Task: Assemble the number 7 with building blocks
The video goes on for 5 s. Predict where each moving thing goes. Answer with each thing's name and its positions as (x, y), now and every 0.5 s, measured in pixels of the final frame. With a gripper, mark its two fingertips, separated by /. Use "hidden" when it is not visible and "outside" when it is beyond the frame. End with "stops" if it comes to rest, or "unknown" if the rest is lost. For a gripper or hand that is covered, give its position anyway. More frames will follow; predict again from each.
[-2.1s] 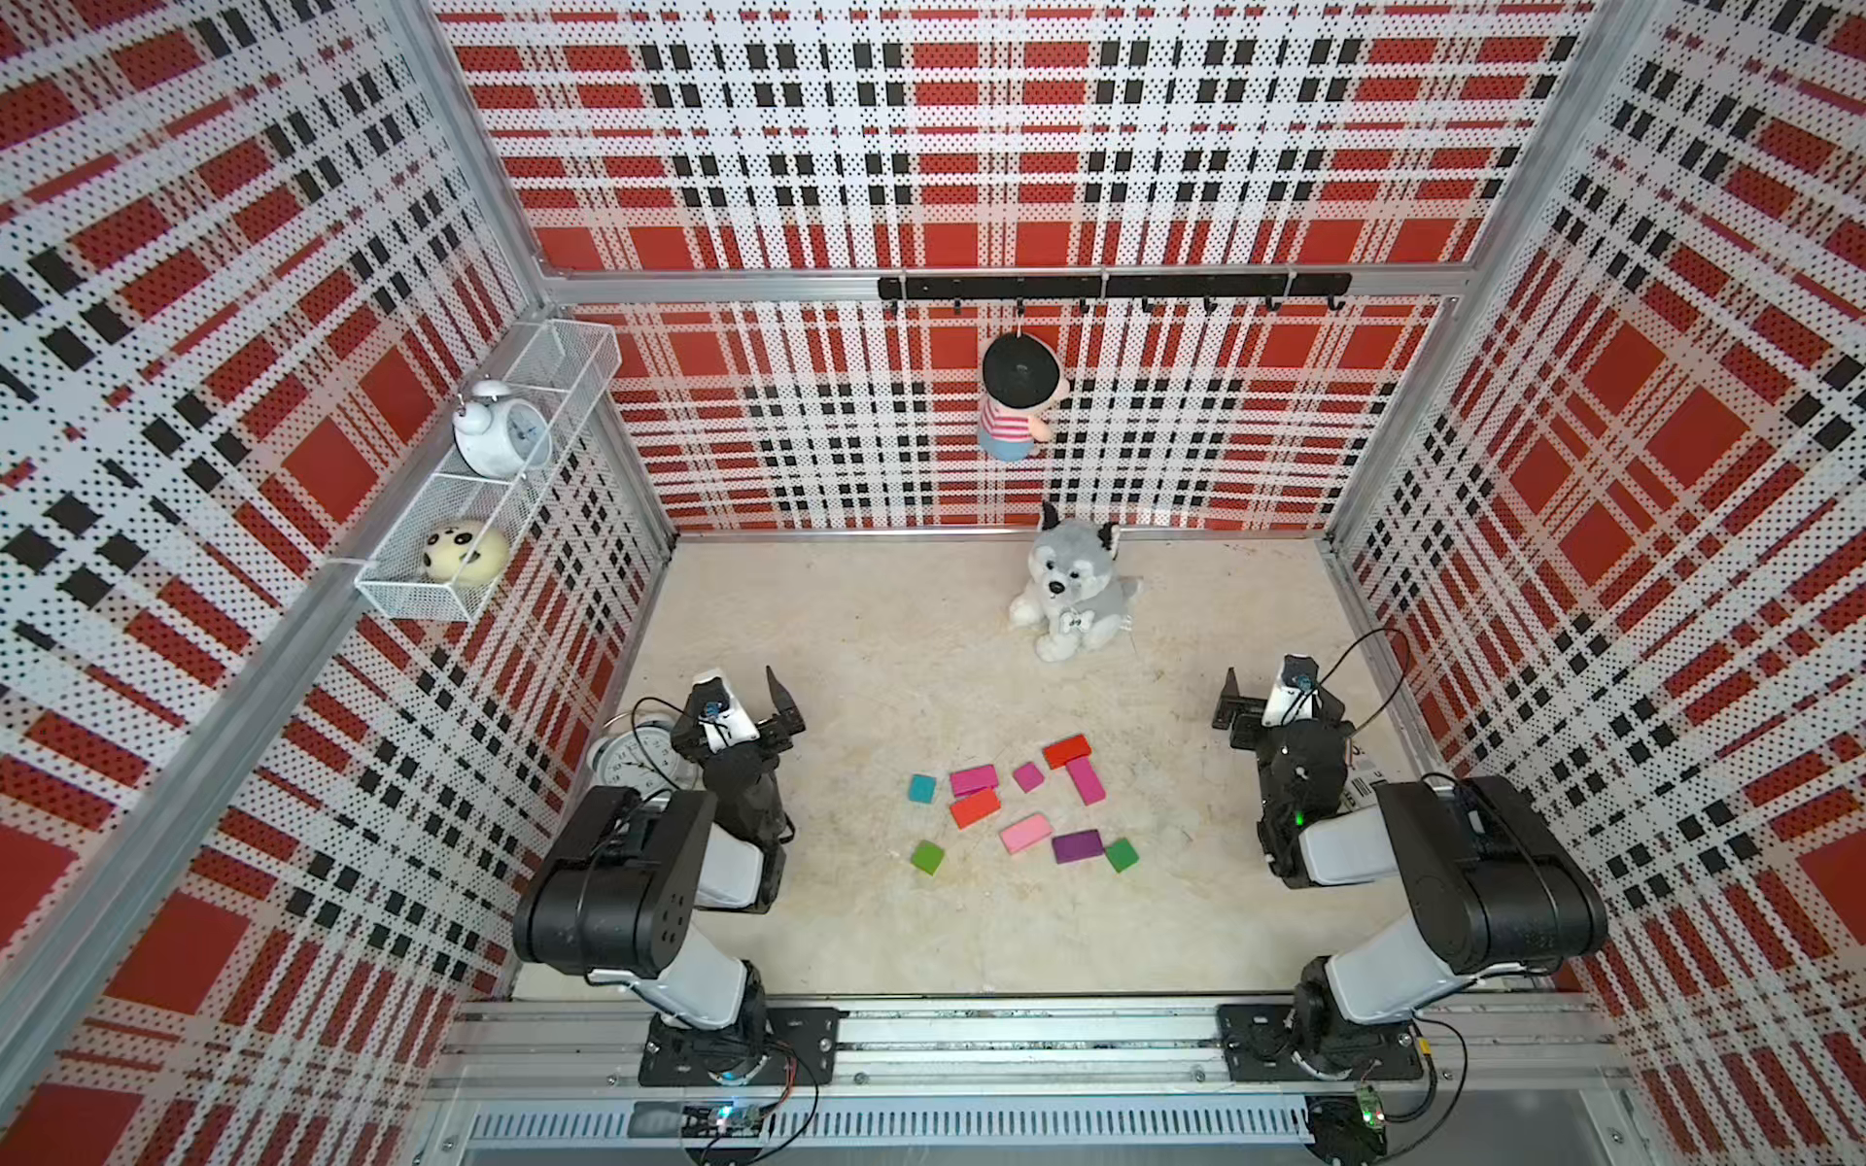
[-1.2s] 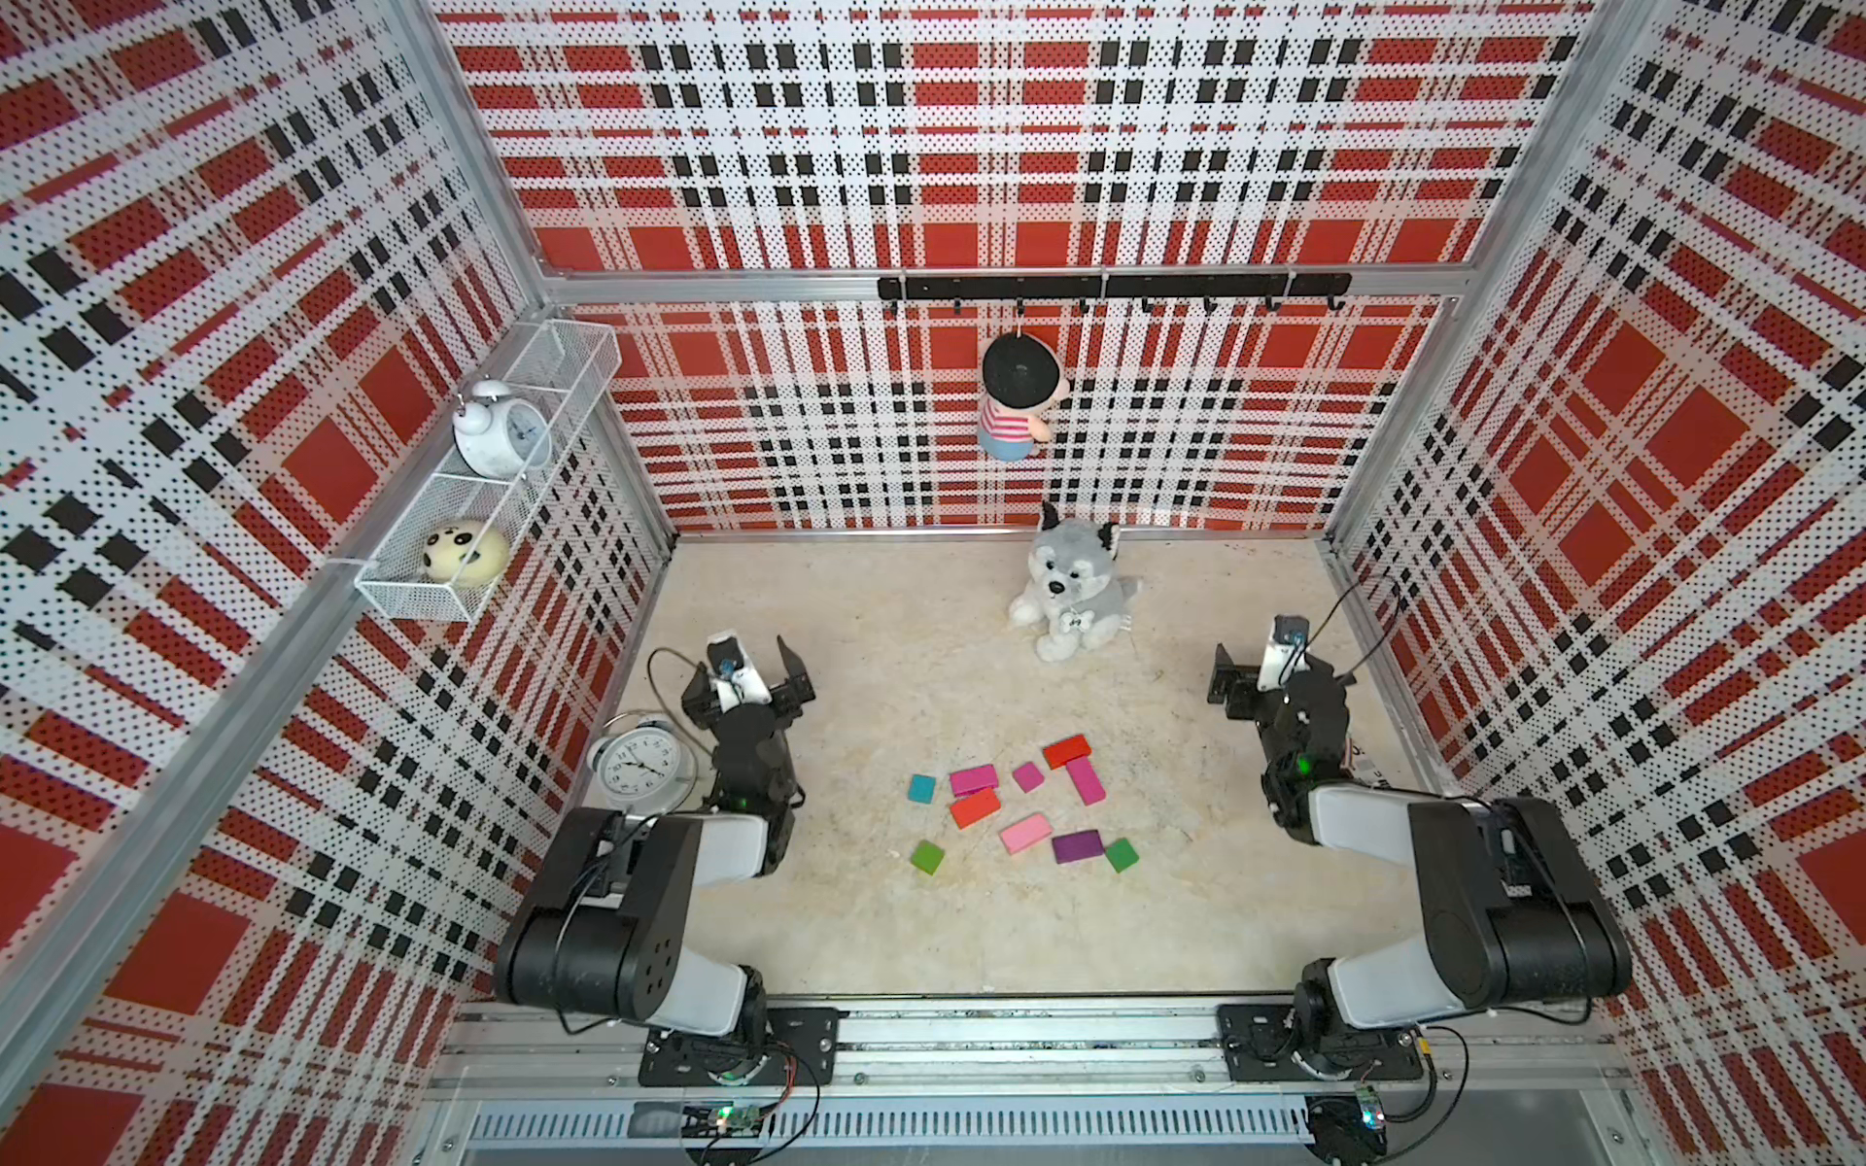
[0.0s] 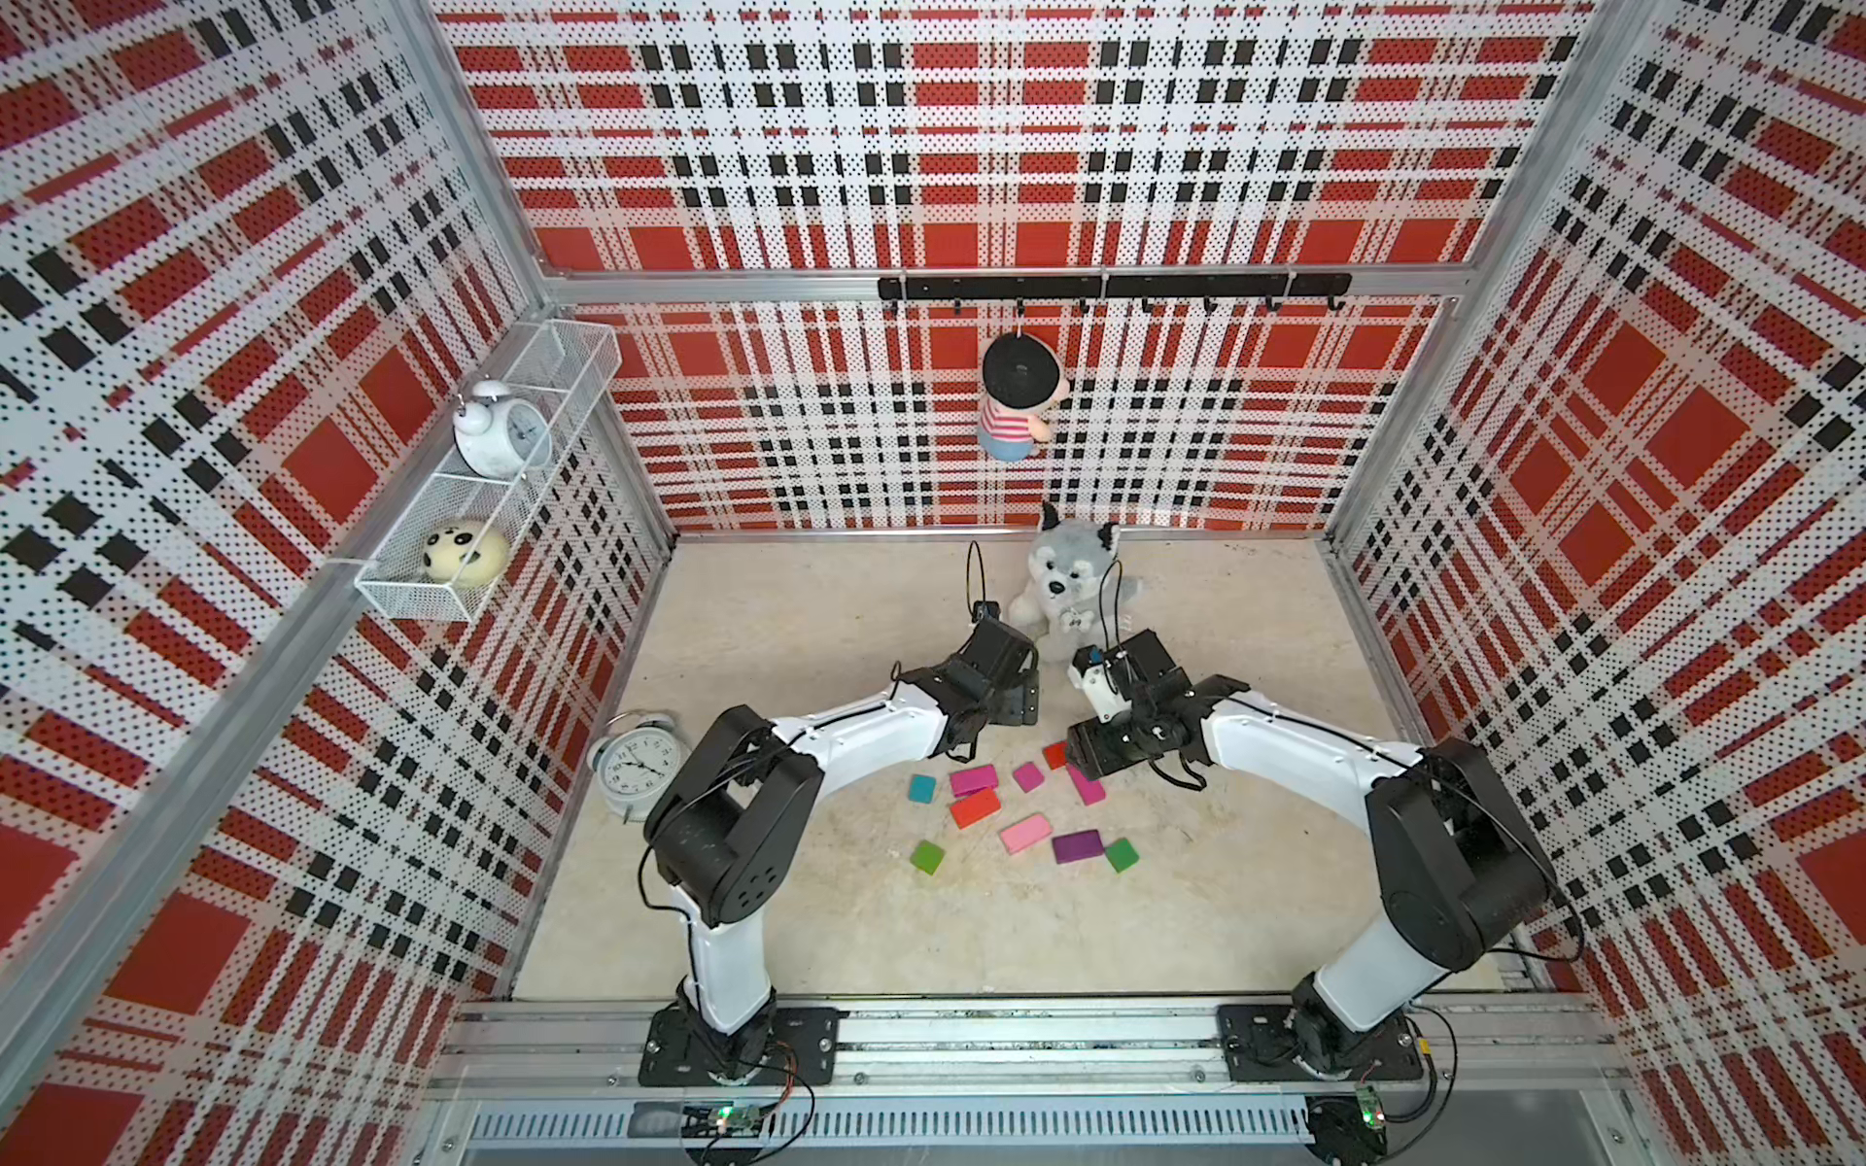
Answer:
long magenta block: (1085, 781) hidden hidden hidden (1163, 731) stops
small magenta cube: (1026, 775) hidden hidden hidden hidden hidden hidden hidden hidden hidden (1117, 723)
robot's left gripper: (966, 686)/(1028, 689) (979, 730)/(1035, 732) (987, 752)/(1043, 755) (990, 766)/(1047, 767) (1005, 783)/(1056, 781) (1009, 776)/(1047, 771) (1011, 774)/(1045, 770) (1016, 772)/(1039, 770) (1043, 717)/(1066, 714) (1099, 690)/(1121, 690) (1107, 713)/(1130, 713)
robot's right gripper: (1067, 757)/(1102, 744) (1073, 788)/(1102, 775) (1077, 788)/(1094, 780) (1117, 732)/(1136, 730) (1149, 722)/(1167, 730) (1146, 721)/(1163, 730) (1150, 725)/(1167, 734) (1150, 723)/(1164, 738) (1171, 723)/(1180, 743) (1163, 707)/(1169, 727) (1157, 710)/(1164, 741)

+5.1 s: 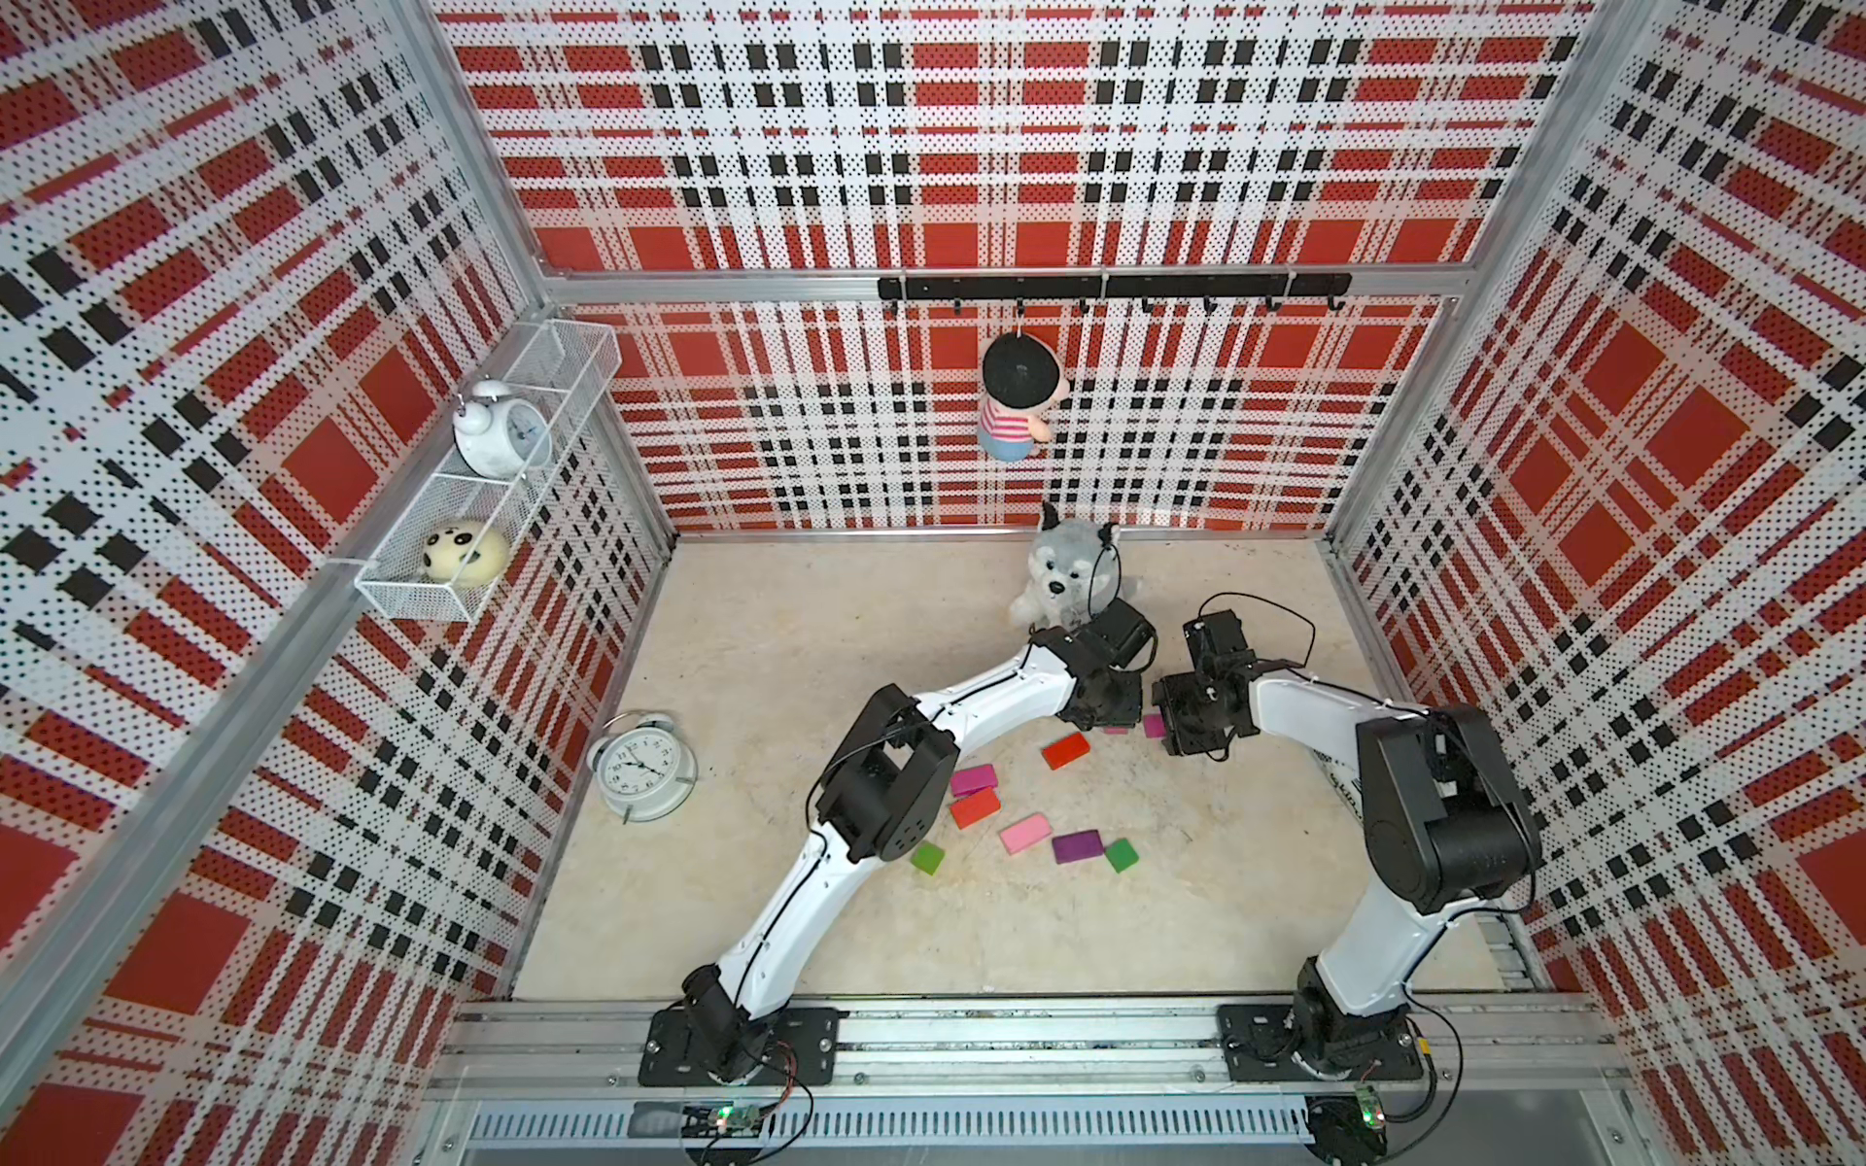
robot's right gripper: (1154, 706)/(1163, 742) (1165, 681)/(1182, 723) (1184, 675)/(1202, 686) (1179, 706)/(1197, 715) (1174, 720)/(1193, 729) (1170, 717)/(1190, 727) (1170, 714)/(1188, 724) (1169, 714)/(1185, 724) (1166, 719)/(1181, 729) (1163, 718)/(1178, 728) (1164, 701)/(1193, 720)

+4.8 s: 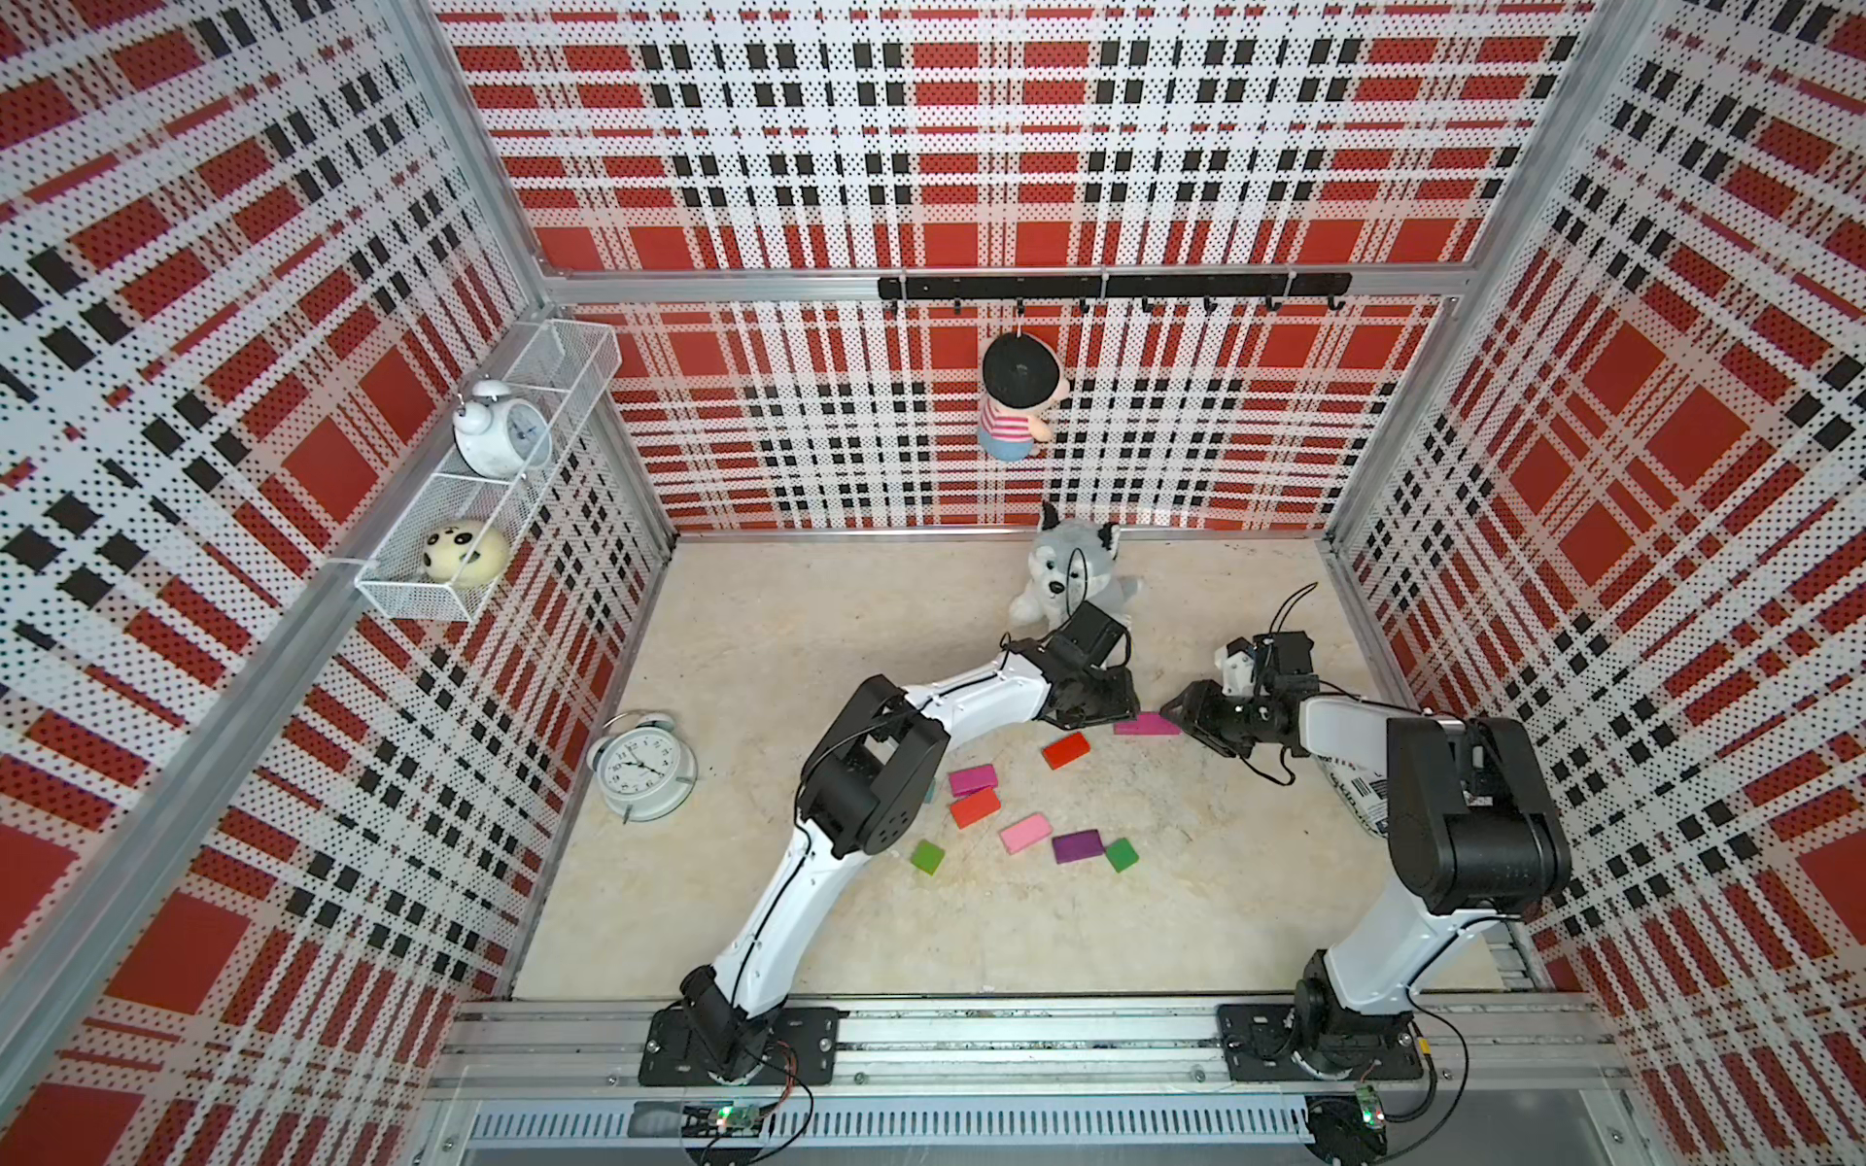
long red block: (1067, 749) (1067, 749) (1067, 749) (1067, 749) (1067, 749) (1073, 749) (1085, 739) hidden (1175, 758) stops
robot's left gripper: (1106, 712)/(1139, 706) (1054, 671)/(1118, 663) (936, 644)/(1002, 646) (921, 642)/(984, 660) (911, 646)/(974, 663) (899, 641)/(963, 654) (905, 642)/(968, 653) (943, 627)/(1002, 630) (1010, 636)/(1068, 643) stops
robot's right gripper: (1160, 712)/(1183, 728) (1160, 687)/(1195, 703) (1092, 719)/(1125, 747) (1049, 731)/(1077, 762) (1048, 739)/(1078, 767) (1055, 749)/(1078, 766) (1071, 752)/(1090, 761) (1108, 662)/(1131, 668) (1177, 760)/(1200, 764) (1162, 770)/(1185, 774) (1148, 777)/(1188, 783)

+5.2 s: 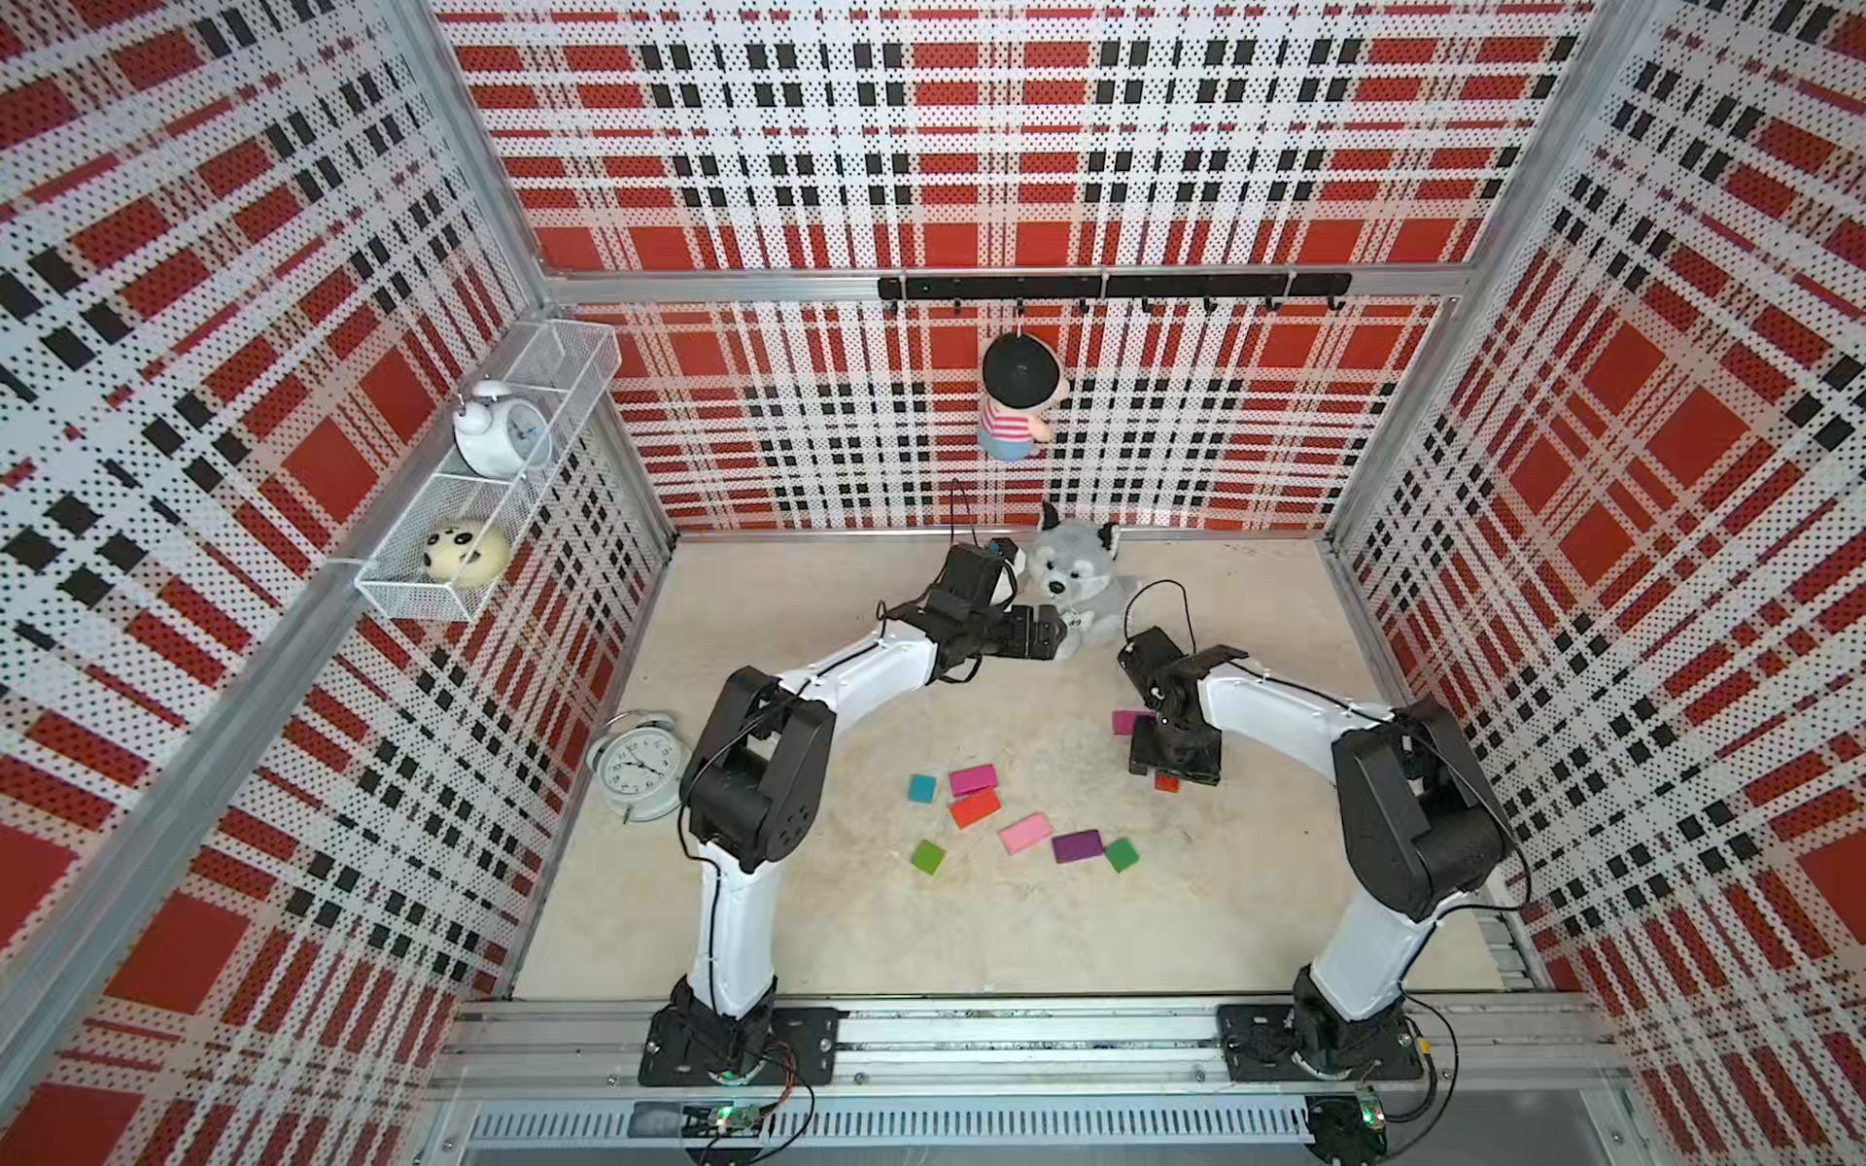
robot's left gripper: (1008, 628)/(1066, 632) (1002, 634)/(1060, 639) (1007, 639)/(1065, 645) (1013, 635)/(1070, 641) (1015, 636)/(1072, 642) (1016, 637)/(1072, 643) (1016, 637)/(1072, 643) (1016, 637)/(1072, 643) (1016, 637)/(1072, 643) (972, 646)/(1027, 645) (919, 610)/(969, 597)
robot's right gripper: (1147, 769)/(1193, 776) (1151, 747)/(1191, 756) (1149, 760)/(1181, 766) (1153, 765)/(1178, 770) (1163, 762)/(1186, 765) (1163, 755)/(1185, 756) (1163, 755)/(1185, 756) (1162, 754)/(1186, 754) (1150, 744)/(1194, 746) (1093, 756)/(1136, 740) (1049, 825)/(1072, 785)

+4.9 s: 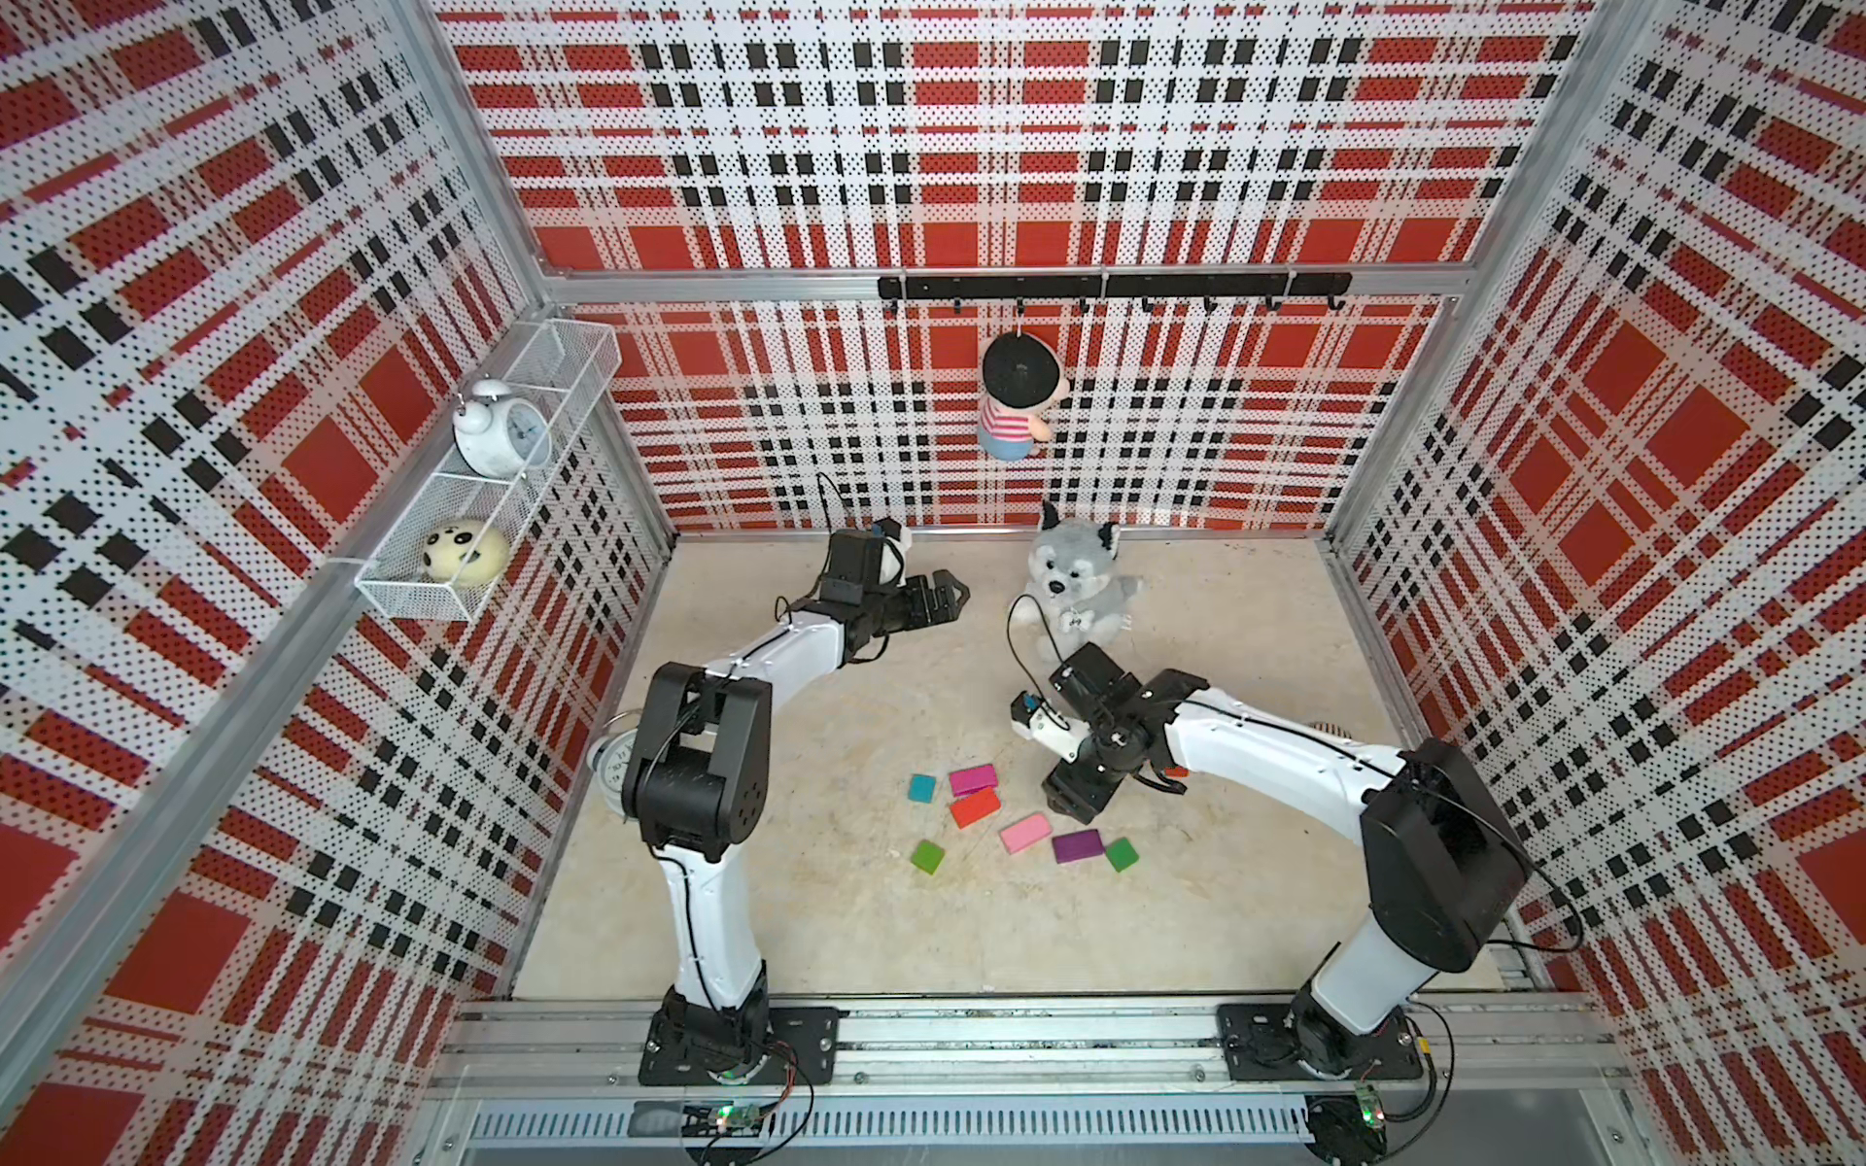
long purple block: (1079, 845) hidden hidden hidden hidden hidden hidden hidden hidden hidden (1181, 825)
robot's left gripper: (918, 606)/(969, 594) (919, 621)/(968, 607) (922, 622)/(973, 608) (920, 621)/(971, 607) (918, 630)/(968, 616) (919, 628)/(969, 613) (969, 593)/(1022, 591) (1028, 656)/(1082, 671) (1030, 662)/(1084, 680) (1030, 659)/(1083, 677) (1005, 681)/(1059, 697)
robot's right gripper: (1053, 808)/(1079, 771) (1069, 874)/(1083, 829) (1079, 876)/(1091, 831) (1071, 865)/(1079, 824) (1074, 870)/(1081, 834) (1072, 857)/(1079, 835) (1102, 744)/(1121, 734) (1154, 784)/(1176, 783) (1165, 814)/(1188, 814) (1165, 824)/(1197, 822) (1159, 784)/(1199, 784)

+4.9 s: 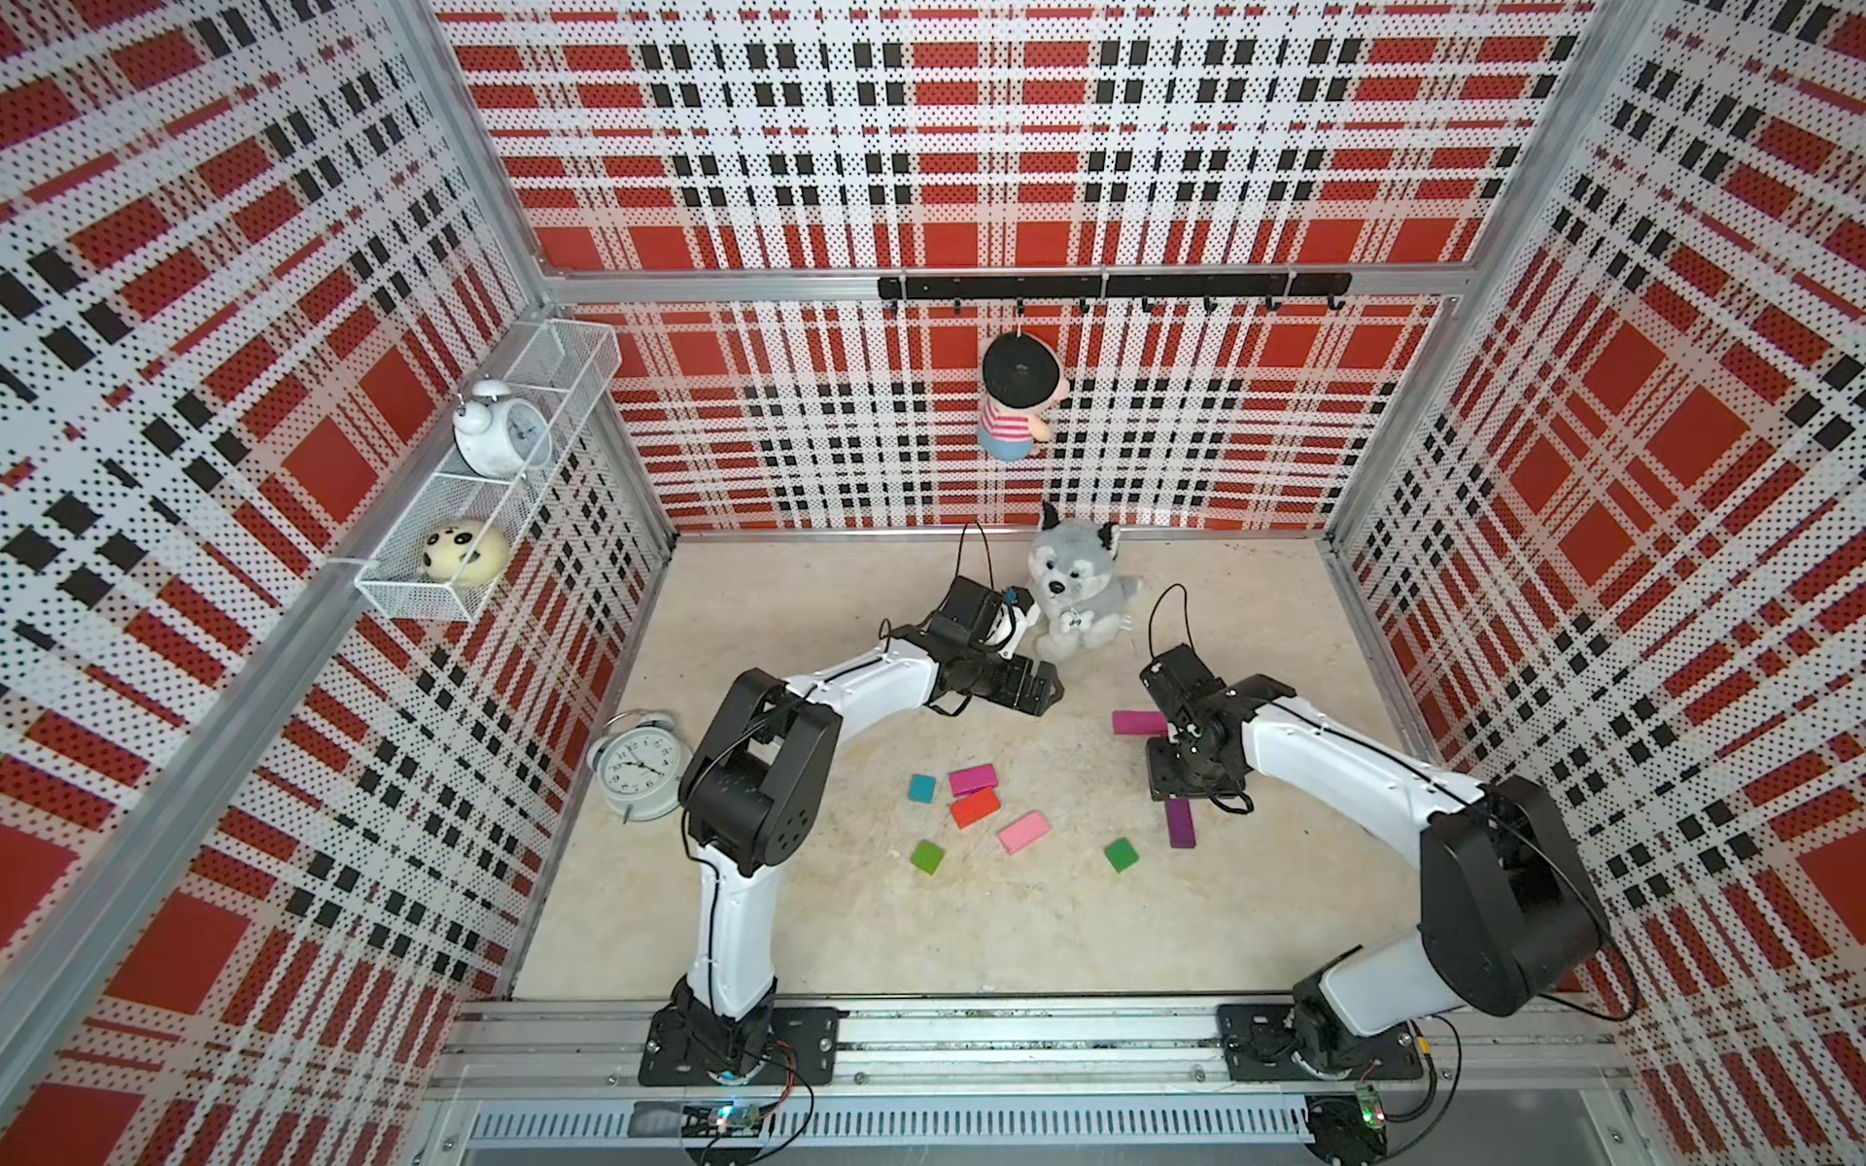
robot's left gripper: (1008, 678)/(1062, 694) (1006, 681)/(1059, 697) (1006, 681)/(1059, 697) (1010, 668)/(1064, 685) (1015, 663)/(1068, 679) (1016, 676)/(1068, 692) (1022, 700)/(1072, 719) stops
robot's right gripper: (1159, 786)/(1199, 785) (1165, 825)/(1201, 825) (1164, 830)/(1192, 830) (1168, 821)/(1193, 821) (1170, 813)/(1196, 814) (1170, 810)/(1196, 812) (1169, 805)/(1196, 807) stops

